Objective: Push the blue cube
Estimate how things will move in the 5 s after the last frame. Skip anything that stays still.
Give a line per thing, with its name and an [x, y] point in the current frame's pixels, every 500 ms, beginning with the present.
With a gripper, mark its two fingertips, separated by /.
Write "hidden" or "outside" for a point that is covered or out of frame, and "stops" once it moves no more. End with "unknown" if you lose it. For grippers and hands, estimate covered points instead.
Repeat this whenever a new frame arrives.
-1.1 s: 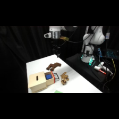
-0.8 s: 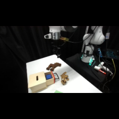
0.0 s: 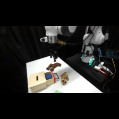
black robot gripper: [55, 61]/[51, 57] [52, 63]/[48, 59] [46, 64]/[45, 62] [46, 66]/[46, 65] [47, 69]/[46, 68] [48, 73]/[48, 72] [49, 76]/[49, 75] [49, 78]/[49, 77] [49, 78]/[49, 77] [47, 75]/[47, 74] [46, 66]/[45, 64]

